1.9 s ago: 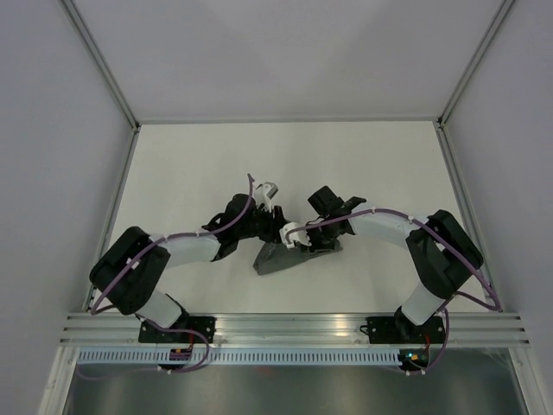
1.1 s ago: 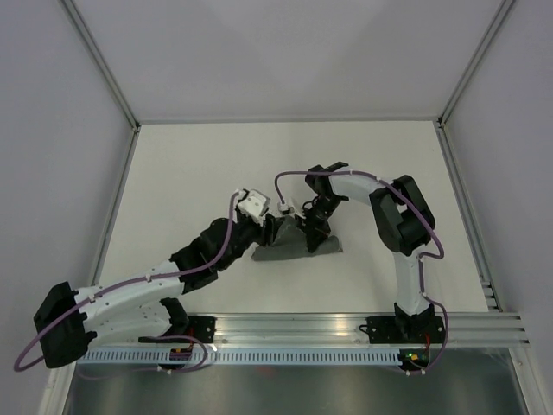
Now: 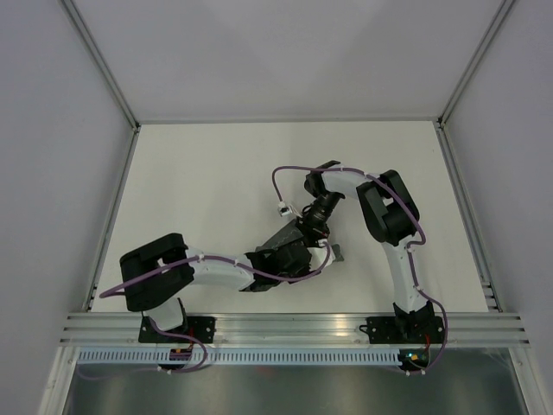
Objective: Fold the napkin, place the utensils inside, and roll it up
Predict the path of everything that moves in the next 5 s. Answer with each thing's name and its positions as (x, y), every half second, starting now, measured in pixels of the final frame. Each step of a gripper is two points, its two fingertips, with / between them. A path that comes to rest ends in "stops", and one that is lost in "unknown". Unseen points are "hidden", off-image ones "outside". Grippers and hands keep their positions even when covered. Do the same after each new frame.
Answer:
robot's left gripper: (296, 249)/(303, 266) (303, 255)/(303, 255) (305, 250)/(305, 250) (309, 250)/(309, 250) (310, 253)/(310, 253) (309, 255)/(309, 255) (294, 237)/(300, 241) (248, 197)/(261, 200) (271, 203)/(287, 216) (290, 235)/(300, 253) (295, 238)/(303, 254)
robot's right gripper: (310, 257)/(310, 256) (313, 255)/(313, 252) (339, 216)/(339, 205) (325, 251)/(324, 232) (315, 258)/(313, 238) (314, 255)/(313, 250) (312, 252)/(311, 252) (310, 247)/(309, 247) stops

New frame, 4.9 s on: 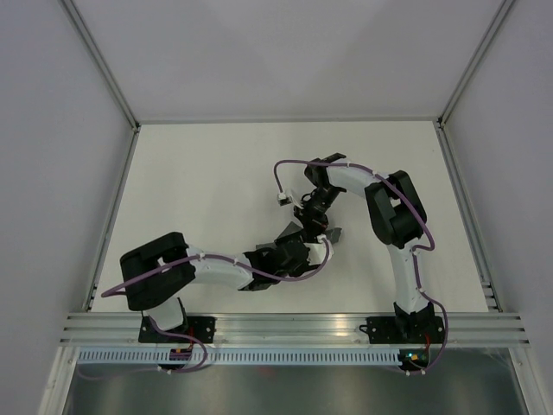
dark grey cloth napkin: (298, 241) (300, 240) (302, 239) (303, 239) (305, 239) (305, 242) (303, 244) (301, 245) (298, 238) (293, 222) (289, 205)
robot's left gripper: (295, 238)/(303, 255) (300, 243)/(301, 245) (303, 241)/(304, 242) (303, 239)/(303, 239) (308, 239)/(308, 239) (310, 244)/(310, 245) (306, 247)/(307, 248) (298, 240)/(302, 242) (271, 195)/(278, 196) (244, 192)/(252, 191) (248, 202)/(255, 200)
robot's right gripper: (307, 244)/(307, 243) (309, 246)/(308, 242) (316, 234)/(317, 220) (335, 233)/(340, 211) (321, 255)/(321, 232) (313, 259)/(311, 236) (309, 251)/(308, 244) (306, 248)/(306, 244) (301, 242)/(301, 238) (292, 220)/(294, 217) (284, 201)/(287, 200)

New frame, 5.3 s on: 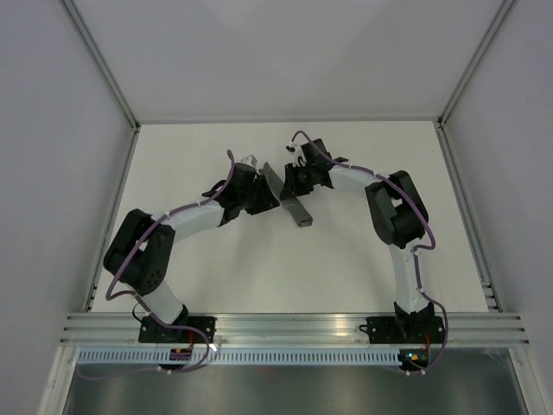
dark grey cloth napkin: (286, 195) (286, 194) (287, 193) (288, 191) (292, 190) stops
robot's left gripper: (271, 206)/(278, 203) (286, 203)/(295, 201) (287, 203)/(296, 202) (291, 202)/(291, 202) (291, 202)/(291, 202) (293, 201)/(293, 201) (293, 200)/(293, 200) (293, 200)/(294, 200) (292, 201)/(296, 201) (291, 201)/(299, 201) (294, 200)/(304, 200)
robot's right gripper: (284, 198)/(287, 197) (283, 194)/(286, 194) (283, 193)/(286, 193) (285, 192)/(288, 192) (284, 190)/(294, 191) (287, 189)/(298, 191) (289, 188)/(301, 189) (297, 186)/(303, 186) (300, 187)/(303, 186) (303, 192)/(305, 191) (303, 191)/(305, 191)

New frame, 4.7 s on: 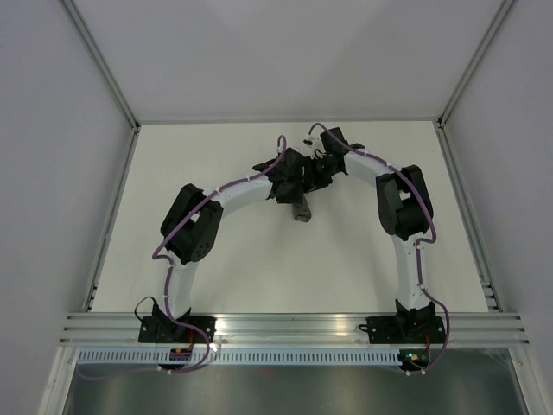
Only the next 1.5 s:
robot's left gripper: (292, 202)/(301, 201) (295, 199)/(305, 199) (292, 196)/(303, 195) (280, 187)/(291, 185)

